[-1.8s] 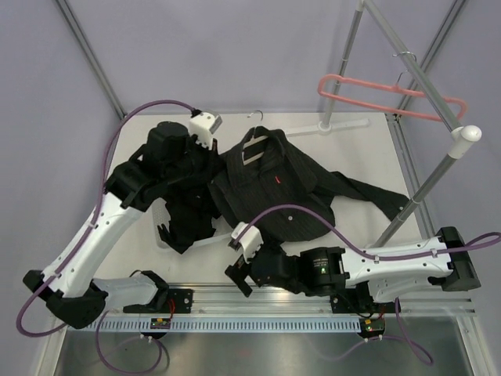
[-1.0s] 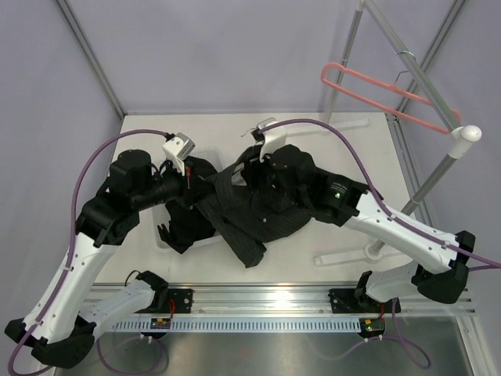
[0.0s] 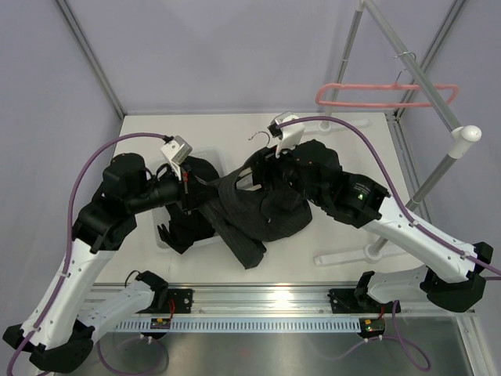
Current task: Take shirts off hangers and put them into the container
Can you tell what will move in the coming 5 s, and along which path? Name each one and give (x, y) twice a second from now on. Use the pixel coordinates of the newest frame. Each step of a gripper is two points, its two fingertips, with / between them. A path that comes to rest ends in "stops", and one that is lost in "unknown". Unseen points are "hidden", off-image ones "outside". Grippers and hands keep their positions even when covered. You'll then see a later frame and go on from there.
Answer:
dark pinstriped shirt: (268, 199) (266, 199) (270, 200) (261, 196) (252, 194) (262, 196) (277, 199) (280, 200) (284, 200) (283, 203) (280, 208)
cream hanger: (276, 168) (277, 169) (286, 164) (292, 161) (292, 156) (293, 159) (295, 166) (292, 166) (291, 169) (284, 170) (276, 169)
pink hanger: (387, 95) (385, 97) (384, 98) (382, 103) (380, 106) (378, 106) (377, 105) (383, 101) (386, 98) stops
robot's left gripper: (219, 191)/(220, 191) (219, 195)/(220, 195) (212, 196)/(224, 207) (209, 202)/(209, 202) (170, 176)/(170, 176) (194, 178)/(194, 178) (226, 165)/(237, 181) (236, 175)/(245, 189) (246, 186)/(247, 186) (233, 177)/(234, 177) (225, 182)/(225, 183)
robot's right gripper: (252, 167)/(267, 158) (258, 161)/(263, 158) (271, 156)/(271, 156) (286, 143)/(286, 143) (294, 144)/(294, 144) (326, 138)/(326, 138) (297, 147)/(297, 147) (291, 143)/(291, 143) (283, 142)/(295, 139) (283, 166)/(312, 153) (275, 172)/(294, 164)

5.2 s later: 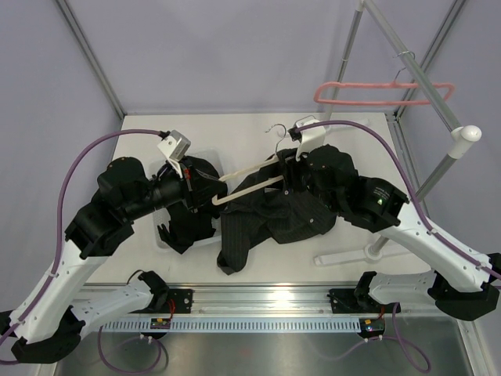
dark pinstriped shirt: (280, 208) (281, 205) (284, 205) (291, 210) (291, 209) (291, 209) (291, 208) (291, 208) (291, 208) (290, 208) (284, 204)
cream hanger: (276, 171) (258, 179) (257, 173) (283, 147) (334, 146) (386, 145) (408, 142) (407, 138) (406, 134) (416, 133) (411, 132)
robot's left gripper: (226, 183)/(226, 184) (222, 186)/(222, 187) (176, 198)/(176, 198) (220, 162)/(221, 163) (303, 147)/(303, 148) (344, 142)/(345, 142) (366, 126)/(366, 126) (364, 125)/(364, 125) (345, 126)/(348, 130) (221, 120)/(250, 133) (209, 198)/(233, 212)
robot's right gripper: (281, 168)/(293, 162) (297, 156)/(297, 156) (325, 152)/(325, 152) (300, 195)/(300, 195) (271, 226)/(271, 226) (280, 220)/(280, 220) (282, 220)/(282, 220) (283, 220)/(283, 220) (284, 220)/(284, 220) (285, 215)/(285, 215) (266, 160)/(266, 160)

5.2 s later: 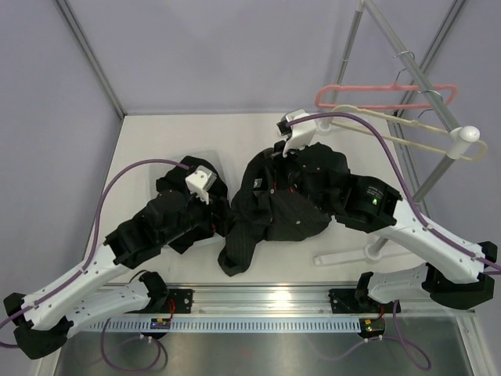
dark pinstriped shirt: (282, 202) (290, 202) (268, 190) (207, 138) (196, 122) (159, 126) (156, 135) (154, 145) (150, 149) (156, 162) (169, 174)
pink hanger: (387, 96) (384, 94) (385, 96) (384, 97) (383, 95) (382, 98) (382, 98) (381, 98) (383, 99) (382, 102) (379, 104)
robot's left gripper: (218, 199)/(241, 214) (244, 189)/(265, 205) (236, 133)/(237, 133) (146, 55)/(146, 55) (114, 6)/(115, 6) outside outside outside (42, 1)/(43, 1) (66, 19)/(66, 19) (139, 67)/(139, 67)
robot's right gripper: (267, 159)/(267, 159) (284, 165)/(284, 165) (279, 178)/(309, 162) (269, 183)/(299, 166) (263, 197)/(291, 179) (256, 203)/(283, 185) (244, 199)/(271, 182) (227, 164)/(228, 163) (167, 158)/(167, 158) (184, 195)/(184, 195) (203, 208)/(203, 208)

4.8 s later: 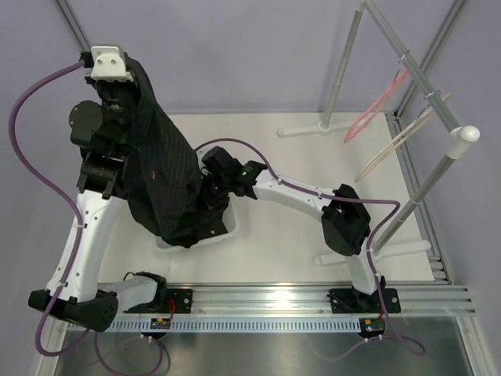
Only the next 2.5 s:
dark pinstriped shirt: (164, 172) (180, 176) (186, 179) (198, 191) (202, 196) (204, 199)
white plastic basket: (193, 201) (205, 198) stops
robot's left gripper: (124, 54)/(124, 54) (158, 109)/(159, 109) (164, 118)/(165, 118) (194, 156)/(195, 156) (196, 198)/(199, 195) (186, 194)/(206, 181)
robot's right gripper: (200, 208)/(200, 207) (208, 218)/(229, 209) (212, 197)/(235, 184) (300, 150)/(331, 139) (329, 164)/(358, 152) (332, 176)/(358, 161)

